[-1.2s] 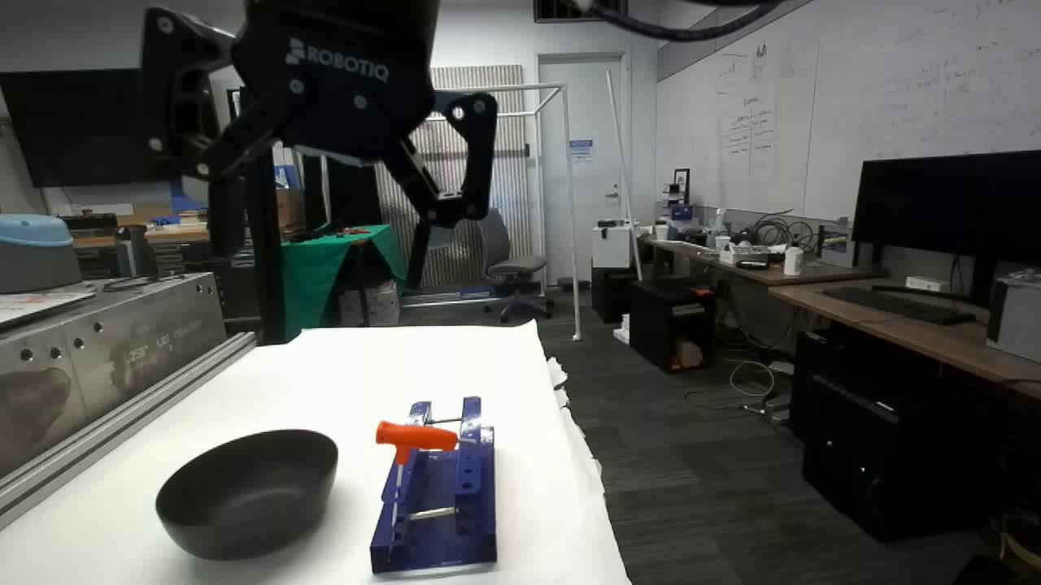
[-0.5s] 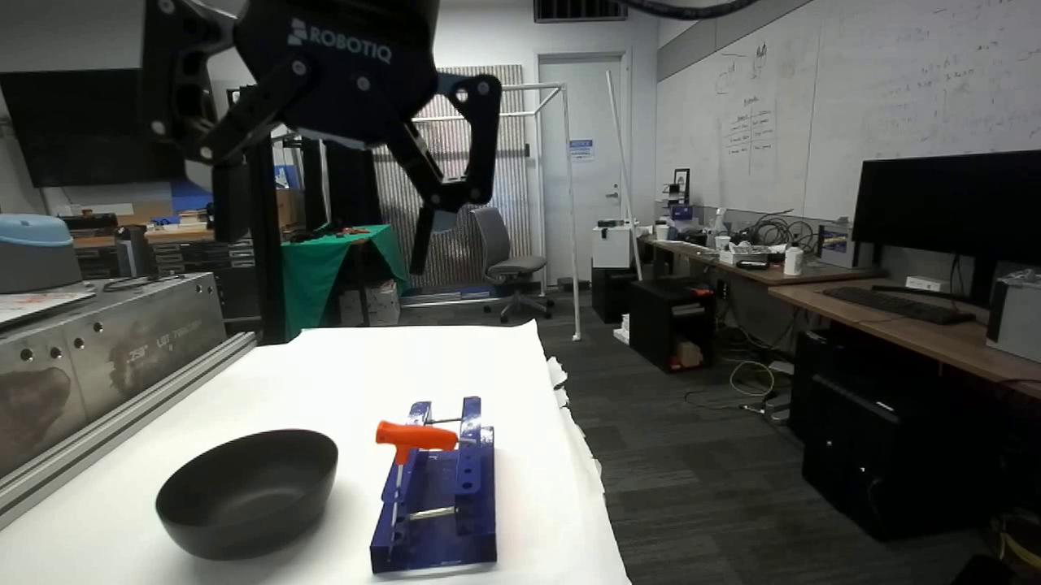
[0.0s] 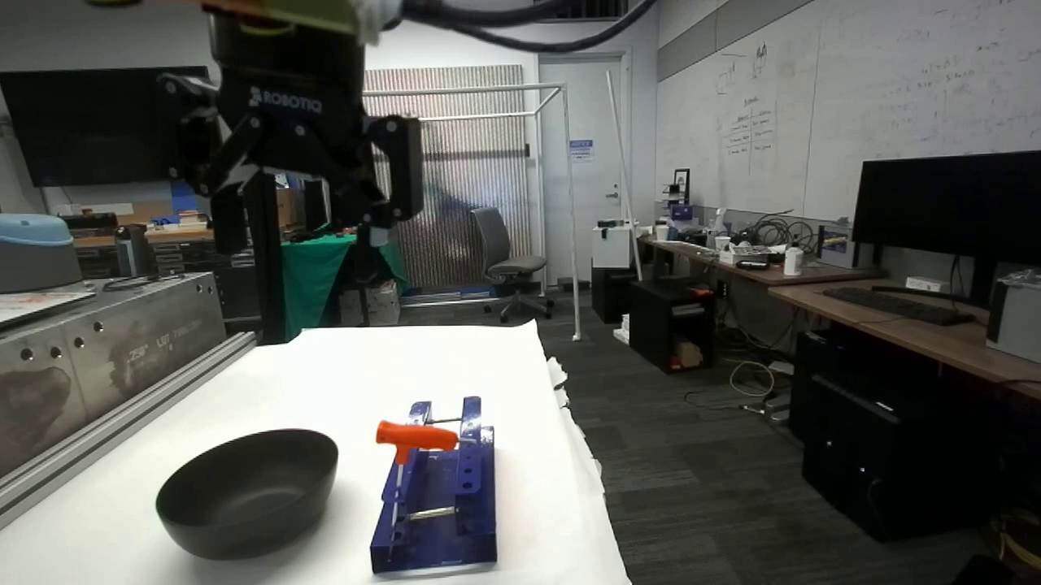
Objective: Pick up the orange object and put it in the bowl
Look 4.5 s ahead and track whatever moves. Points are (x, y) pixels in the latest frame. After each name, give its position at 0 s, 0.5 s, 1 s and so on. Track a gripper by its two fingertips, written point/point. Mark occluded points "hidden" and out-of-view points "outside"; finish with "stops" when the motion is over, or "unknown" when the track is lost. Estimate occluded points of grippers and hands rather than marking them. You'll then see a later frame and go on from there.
orange T-handle hex key: (413, 442) (413, 442) (413, 442) (413, 442) (399, 426) (346, 366) (293, 305) (282, 349) (278, 409) (274, 469)
gripper: (365, 280)/(241, 258) (349, 329)/(285, 315) (415, 387)/(372, 370) (436, 448)/(399, 423) (408, 477)/(392, 462) (398, 401)/(391, 396) (307, 311)/(296, 306) (276, 388)/(262, 381) (289, 451)/(274, 444) (281, 489)/(261, 477)

